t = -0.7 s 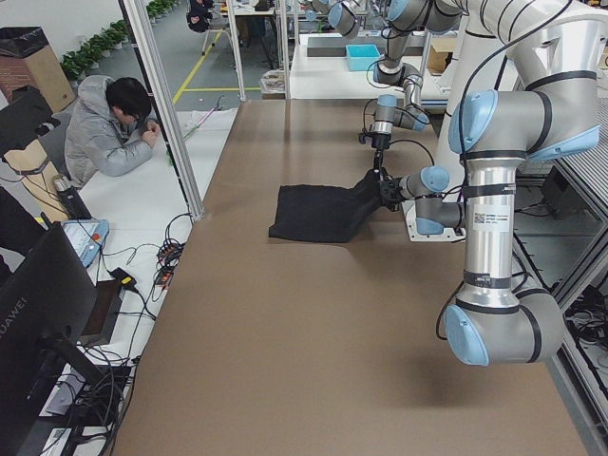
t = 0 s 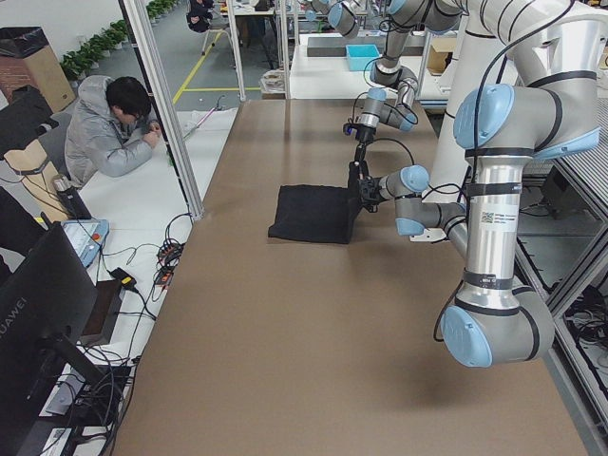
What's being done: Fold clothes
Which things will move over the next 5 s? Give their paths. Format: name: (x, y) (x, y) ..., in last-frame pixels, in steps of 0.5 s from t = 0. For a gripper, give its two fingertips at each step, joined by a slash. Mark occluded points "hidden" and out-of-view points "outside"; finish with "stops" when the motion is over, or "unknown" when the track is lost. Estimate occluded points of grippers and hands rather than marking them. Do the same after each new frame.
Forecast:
left gripper: (356, 164)/(358, 165) (346, 169)/(347, 170) (335, 174)/(337, 175) (325, 178)/(327, 179) (320, 180)/(322, 181) (315, 182)/(316, 183) (317, 185)/(319, 186) (309, 187)/(311, 187) (293, 187)/(295, 188) (278, 182)/(279, 182) (265, 159)/(267, 158)
right gripper: (359, 199)/(361, 199) (344, 201)/(346, 202) (330, 204)/(332, 205) (317, 206)/(319, 207) (313, 208)/(315, 209) (309, 210)/(311, 211) (298, 221)/(300, 222) (294, 231)/(297, 232) (295, 239)/(299, 241) (293, 246)/(300, 248) (284, 248)/(293, 253)

